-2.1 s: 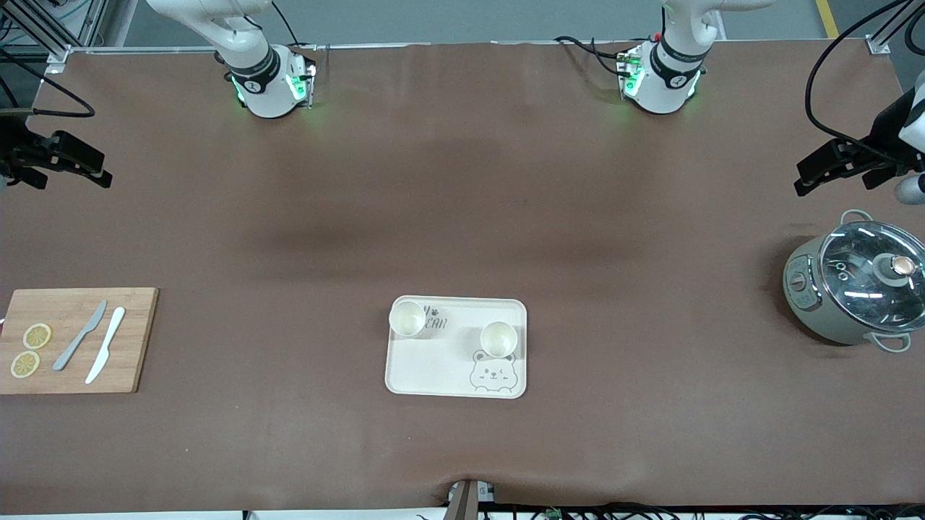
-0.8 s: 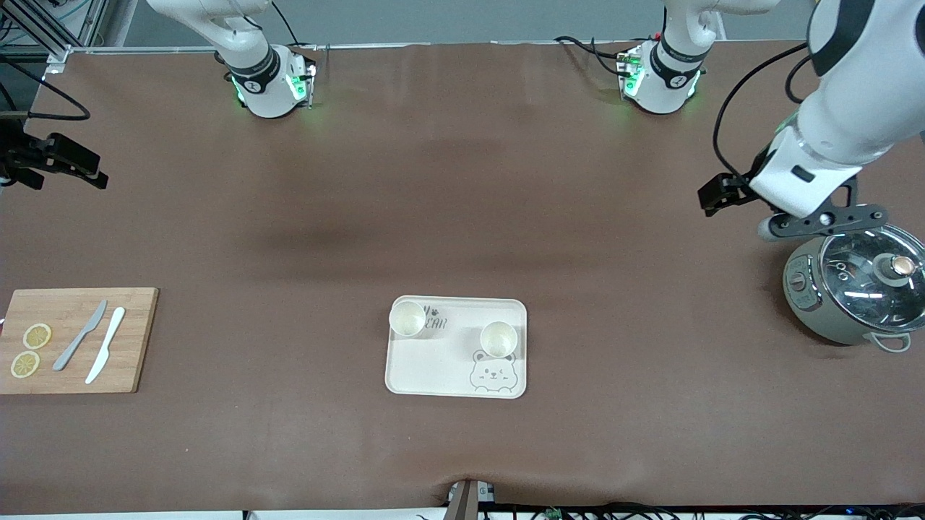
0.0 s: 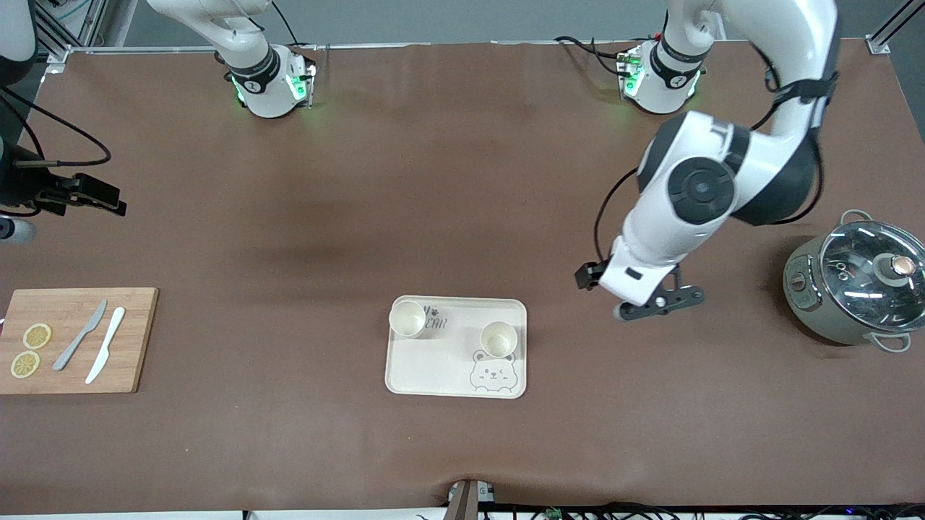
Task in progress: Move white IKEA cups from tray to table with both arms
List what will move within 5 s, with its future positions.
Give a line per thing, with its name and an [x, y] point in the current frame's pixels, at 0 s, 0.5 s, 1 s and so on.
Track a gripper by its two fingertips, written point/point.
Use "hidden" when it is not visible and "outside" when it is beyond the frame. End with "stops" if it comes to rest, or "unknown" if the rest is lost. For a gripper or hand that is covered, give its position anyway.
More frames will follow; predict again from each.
white cup: [408, 319] [408, 319] [408, 319] [408, 319] [408, 319] [408, 319] [408, 319] [408, 319] [408, 318] [399, 315] [341, 299]
white cup: [499, 339] [499, 339] [499, 339] [499, 339] [499, 339] [502, 333] [527, 320] [561, 307] [613, 298] [648, 305] [660, 304]
robot's left gripper: [589, 285]/[636, 274] [529, 311]/[569, 296] [508, 326]/[540, 314] [502, 335]/[527, 326] [508, 334]/[512, 332] [512, 328]/[514, 328] [529, 314]/[531, 314] [575, 301]/[576, 301] [624, 291]/[626, 290] [659, 300]/[660, 300] [678, 303]/[687, 299]
robot's right gripper: [67, 210]/[123, 210] [79, 224]/[133, 224] [117, 263]/[165, 263] [161, 289]/[205, 294] [223, 291]/[263, 304] [297, 292]/[333, 311] [348, 298]/[379, 319] [377, 301]/[398, 318] [396, 304]/[402, 309] [396, 309]/[397, 310] [326, 302]/[327, 302]

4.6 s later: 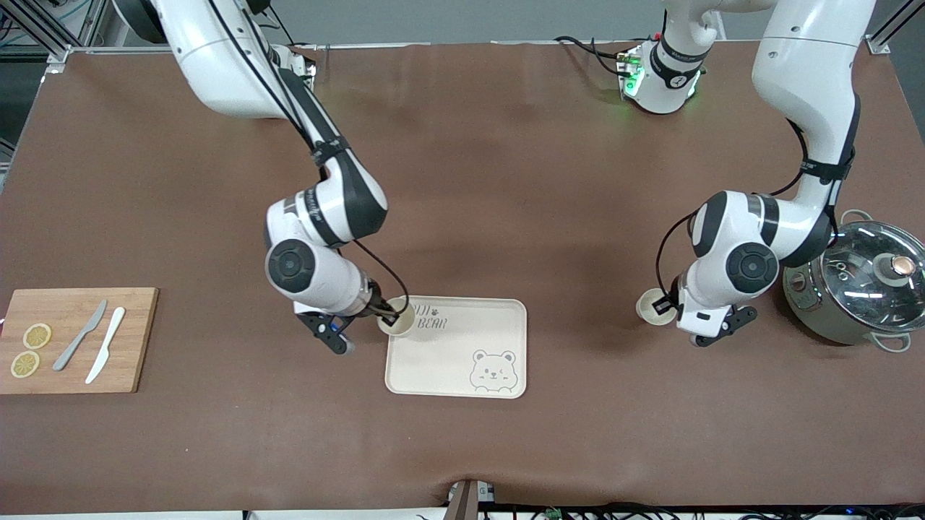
white cup: [396, 315] [319, 293] [243, 271] [198, 261] [207, 259] stops
robot's left gripper: [667, 301]/[669, 300] [678, 306]/[694, 298] [685, 330]/[723, 312] [715, 325]/[761, 312] [751, 305]/[803, 294] [774, 284]/[829, 272] [779, 280]/[835, 269] [785, 276]/[843, 264] [797, 260]/[857, 249] [796, 246]/[858, 236] [797, 224]/[861, 215]
robot's right gripper: [386, 308]/[387, 309] [299, 297]/[300, 297] [225, 270]/[226, 270] [178, 263]/[179, 262] [189, 260]/[190, 260] [190, 259]/[200, 257] [151, 273]/[189, 265] [103, 291]/[154, 272] [40, 231]/[101, 214] [31, 173]/[94, 158] [25, 173]/[90, 163]

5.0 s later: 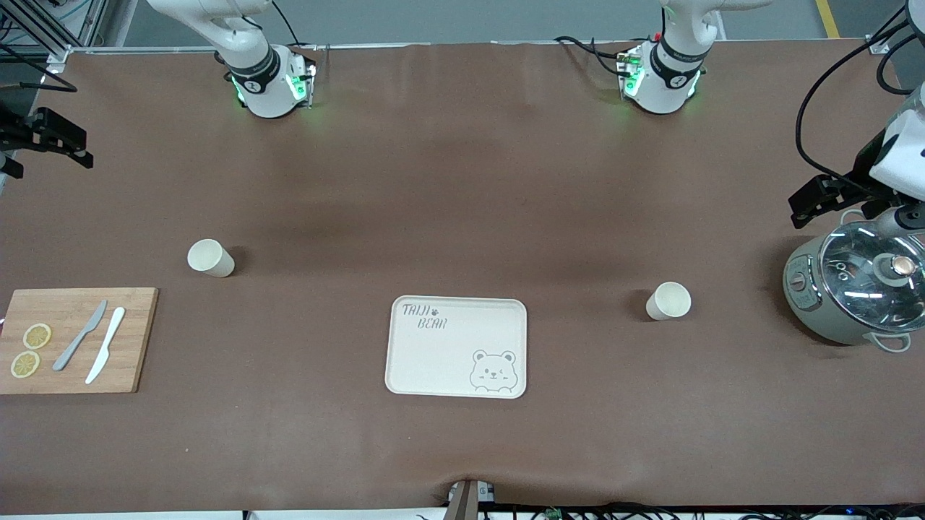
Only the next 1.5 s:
robot's left gripper: [797, 224]/[861, 215] [786, 210]/[851, 203] [783, 193]/[848, 188] [779, 178]/[843, 173]
robot's right gripper: [25, 173]/[90, 163] [31, 176]/[94, 166] [39, 176]/[99, 166] [44, 173]/[104, 166]

